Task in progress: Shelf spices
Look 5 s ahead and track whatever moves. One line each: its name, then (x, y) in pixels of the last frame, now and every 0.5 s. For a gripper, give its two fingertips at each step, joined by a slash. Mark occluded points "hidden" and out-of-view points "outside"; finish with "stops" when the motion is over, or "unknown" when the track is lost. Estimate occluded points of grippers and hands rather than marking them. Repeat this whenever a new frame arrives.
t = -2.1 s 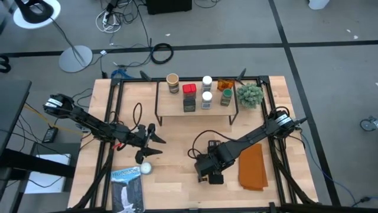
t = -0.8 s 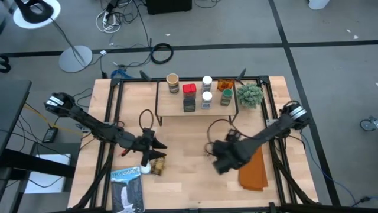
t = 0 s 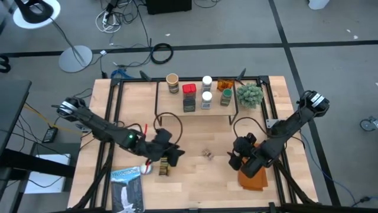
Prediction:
yellow-lidded spice bottle: (165, 166) (165, 166) (165, 166) (165, 166) (163, 166) (163, 166) hidden (164, 164) (165, 160) (170, 150) (173, 127)
robot's left gripper: (180, 146)/(185, 151) (199, 154)/(201, 159) (199, 150)/(202, 153) (179, 157)/(185, 158) (179, 161)/(185, 162) (172, 163)/(182, 165) (163, 162)/(174, 165) (162, 162)/(171, 163) (162, 157)/(171, 159) (169, 149)/(176, 151) (175, 121)/(182, 124)
robot's right gripper: (228, 152)/(234, 143) (230, 164)/(235, 154) (234, 170)/(238, 159) (236, 174)/(240, 162) (238, 175)/(241, 164) stops

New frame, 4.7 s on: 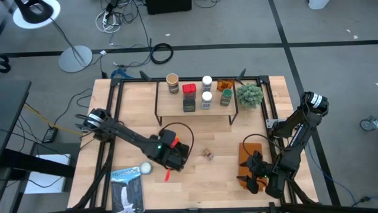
yellow-lidded spice bottle: (172, 146) (174, 117) (169, 106) (167, 100) stops
robot's left gripper: (172, 140)/(179, 142) (172, 111)/(179, 113) (166, 98)/(175, 100) (163, 96)/(172, 96) (162, 95)/(172, 96) (163, 92)/(176, 94) (163, 92)/(176, 94) (164, 96)/(177, 100) (166, 136)/(177, 142) (188, 151)/(193, 163) (206, 151)/(205, 163)

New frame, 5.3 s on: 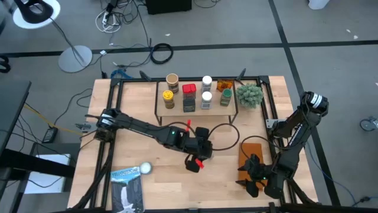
small pinkish-brown spice jar: hidden hidden hidden hidden hidden hidden (223, 157) (219, 157) (216, 155) (215, 152) (211, 146)
robot's left gripper: (210, 146)/(207, 158) (213, 151)/(207, 160) (212, 151)/(206, 159) (212, 149)/(207, 157) (212, 149)/(209, 155) (228, 145)/(228, 152) (224, 154)/(225, 161) (218, 153)/(219, 160) stops
robot's right gripper: (237, 182)/(239, 170) (235, 180)/(237, 169) (235, 180)/(237, 169) (235, 181)/(237, 169) (235, 180)/(237, 169) (234, 180)/(237, 168) (236, 179)/(239, 168) (227, 164)/(230, 156) (224, 156)/(224, 156) (221, 156)/(221, 156) (220, 155)/(220, 155)

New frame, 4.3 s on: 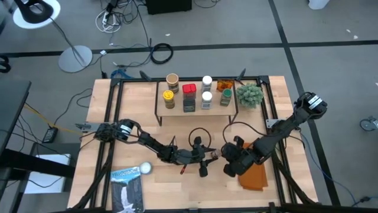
small pinkish-brown spice jar: (216, 154) (213, 148) (209, 142) (200, 134) (175, 120) (171, 113) (168, 105) stops
robot's left gripper: (217, 151)/(218, 158) (217, 151)/(218, 159) (217, 150)/(219, 158) (197, 127)/(203, 133) (172, 117)/(179, 121) (168, 109)/(176, 112) (165, 103)/(173, 104) (167, 103)/(174, 104) (167, 103)/(175, 104) stops
robot's right gripper: (222, 155)/(222, 155) (220, 155)/(220, 155) (222, 155)/(222, 155) (232, 157)/(232, 157) (232, 158)/(232, 158) (233, 159)/(233, 159) stops

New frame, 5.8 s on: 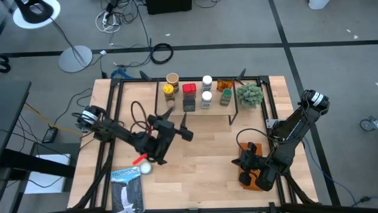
robot's left gripper: (173, 107)/(185, 112) (182, 128)/(193, 138) (206, 159)/(207, 173) (181, 160)/(184, 172) (157, 173)/(160, 184) (156, 182)/(160, 193) (147, 177)/(151, 187) (141, 147)/(146, 156) (150, 150)/(155, 158) (150, 140)/(155, 149) (146, 137)/(151, 145)

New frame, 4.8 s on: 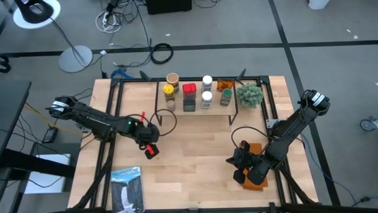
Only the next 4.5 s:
robot's left gripper: (152, 142)/(156, 150) (148, 134)/(154, 142) (144, 132)/(150, 140) (139, 126)/(143, 135) (145, 125)/(149, 134) (139, 125)/(145, 133) (135, 128)/(144, 132) (133, 124)/(143, 128) (131, 117)/(141, 119) (125, 105)/(135, 105)

